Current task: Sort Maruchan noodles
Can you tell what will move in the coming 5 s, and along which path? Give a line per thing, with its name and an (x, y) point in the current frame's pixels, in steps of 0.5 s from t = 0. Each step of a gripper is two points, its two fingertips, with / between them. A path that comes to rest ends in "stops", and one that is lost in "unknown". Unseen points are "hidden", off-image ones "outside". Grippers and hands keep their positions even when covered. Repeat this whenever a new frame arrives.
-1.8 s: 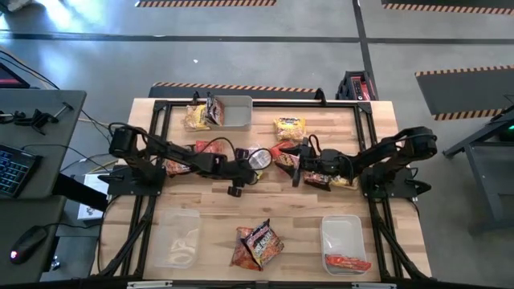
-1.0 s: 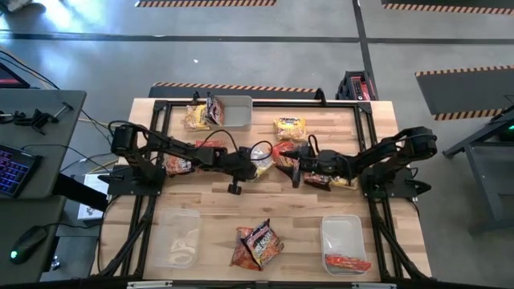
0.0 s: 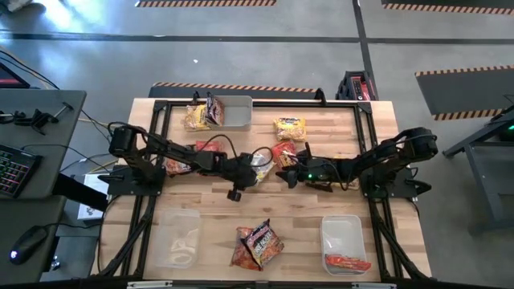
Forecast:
yellow noodle packet: (259, 167) (260, 167) (262, 167) (263, 169) (263, 168) (261, 171) (260, 173) (257, 183) (254, 193) (249, 194) (245, 195)
robot's left gripper: (255, 178)/(253, 184) (259, 178)/(256, 184) (260, 181)/(260, 181) (263, 179)/(263, 179) (266, 176)/(266, 176) (268, 176)/(268, 176) (262, 176)/(262, 178) (254, 162)/(253, 166) (248, 161)/(245, 166) (247, 173)/(243, 178) (245, 181)/(239, 187)
robot's right gripper: (276, 173)/(281, 168) (276, 173)/(282, 167) (277, 176)/(282, 168) (273, 183)/(274, 169) (266, 178)/(268, 165) (263, 173)/(265, 166) (264, 172)/(264, 167) (266, 175)/(265, 171) (257, 188)/(255, 186) (249, 191)/(247, 190) (247, 189)/(244, 188)

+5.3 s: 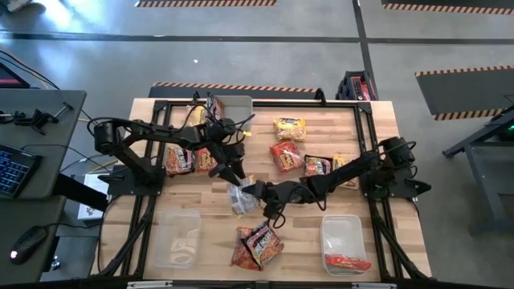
yellow noodle packet: (243, 195) (242, 196) (245, 193) (244, 185) (246, 184) (247, 175) (251, 170) (252, 171) (257, 173) (266, 180) (264, 180)
robot's left gripper: (245, 182)/(239, 187) (243, 184)/(240, 187) (242, 182)/(240, 183) (240, 179)/(240, 179) (241, 178)/(241, 178) (249, 164)/(249, 164) (247, 157)/(247, 157) (237, 156)/(238, 163) (242, 178)/(242, 179) (257, 188)/(257, 188) (256, 164)/(256, 166)
robot's right gripper: (246, 189)/(243, 188) (245, 188)/(242, 188) (246, 178)/(243, 174) (257, 153)/(256, 146) (277, 155)/(280, 145) (278, 173)/(280, 162) (266, 177)/(269, 166) (268, 174)/(271, 163) (274, 177)/(276, 169) (281, 187)/(287, 183) (273, 184)/(281, 179)

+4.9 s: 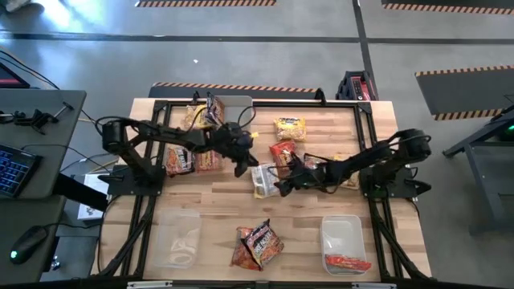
yellow noodle packet: (265, 181) (259, 178) (255, 181) (251, 183) (248, 183) (248, 182) (249, 182) (250, 181) (251, 181) (248, 180) (247, 177)
robot's left gripper: (258, 164)/(258, 166) (255, 161)/(256, 164) (251, 162)/(252, 167) (253, 159)/(252, 168) (248, 161)/(246, 170) (248, 164)/(247, 173) (248, 170)/(248, 172) (249, 167)/(249, 167) stops
robot's right gripper: (274, 184)/(282, 179) (269, 181)/(273, 177) (265, 177)/(265, 177) (261, 175)/(261, 175) (253, 173)/(253, 173) (261, 177)/(261, 175) (267, 178)/(267, 176) (268, 173)/(272, 166) (261, 175)/(265, 169) (253, 181)/(257, 175) (254, 177)/(256, 174)

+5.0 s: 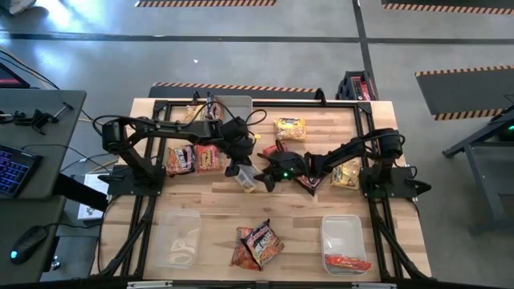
yellow noodle packet: (247, 177) (247, 177) (248, 172) (250, 167) (250, 166) (237, 181) (215, 207) (192, 232) (179, 246) stops
robot's left gripper: (251, 164)/(251, 164) (252, 164)/(252, 166) (253, 159)/(251, 166) (250, 161)/(248, 170) (249, 163)/(248, 168) (247, 168)/(246, 173) (233, 187)/(231, 192) (198, 232)/(197, 238) (173, 244)/(172, 251) (176, 245)/(175, 251) (178, 244)/(178, 253)
robot's right gripper: (254, 177)/(256, 174) (255, 176)/(256, 175) (256, 168)/(257, 166) (254, 165)/(254, 163) (255, 166)/(255, 163) (260, 167)/(260, 157) (279, 156)/(279, 155) stops

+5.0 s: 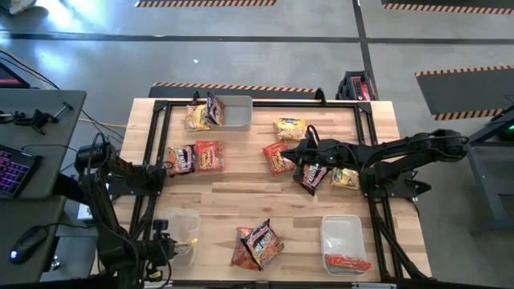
yellow noodle packet: (181, 248) (177, 249) (175, 252) (173, 255) (172, 257) stops
robot's left gripper: (178, 244)/(178, 253) (173, 247)/(172, 256) (172, 248)/(171, 258) (170, 254)/(169, 262) (183, 236)/(183, 237) (186, 248)/(186, 248) (185, 254)/(185, 254) (204, 232)/(204, 232) (233, 193)/(233, 193) (245, 165)/(245, 165) (260, 159)/(260, 159)
robot's right gripper: (281, 153)/(281, 153) (281, 153)/(281, 153) (281, 153)/(281, 153) (281, 154)/(281, 154) (281, 156)/(281, 156) (282, 156)/(282, 156) (282, 157)/(282, 157) (281, 156)/(281, 156) (263, 165)/(263, 165) (268, 158)/(268, 158) (312, 160)/(314, 156)

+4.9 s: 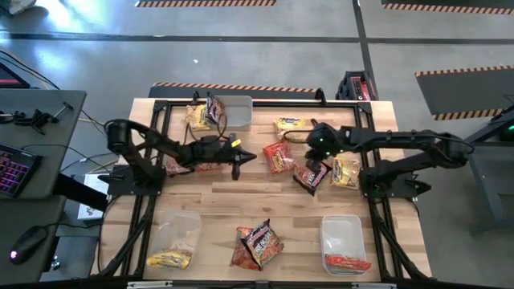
red noodle packet: (279, 157) (279, 157) (279, 157) (278, 157) (277, 157) (276, 157) (274, 157) (275, 157) (282, 154) (289, 151) (289, 150)
black and orange noodle packet: (311, 173) (311, 173) (309, 175) (307, 178) (305, 181) (301, 185) (299, 192) (299, 193) (299, 193) (295, 195) (288, 197)
robot's left gripper: (257, 157)/(257, 157) (264, 162)/(264, 162) (264, 163)/(264, 163) (264, 166)/(264, 166) (263, 170)/(263, 173) (262, 168)/(263, 171) (261, 168)/(262, 171) (261, 172)/(261, 172) (260, 172)/(260, 172) (256, 175)/(256, 175) (257, 175)/(258, 176)
robot's right gripper: (305, 157)/(307, 154) (313, 162)/(317, 156) (310, 165)/(312, 161) (307, 166)/(307, 165) (291, 176)/(291, 176) (298, 178)/(298, 177) (285, 182)/(285, 181) (276, 160)/(276, 159) (292, 150)/(293, 149) (314, 183)/(314, 183) (278, 179)/(278, 179)

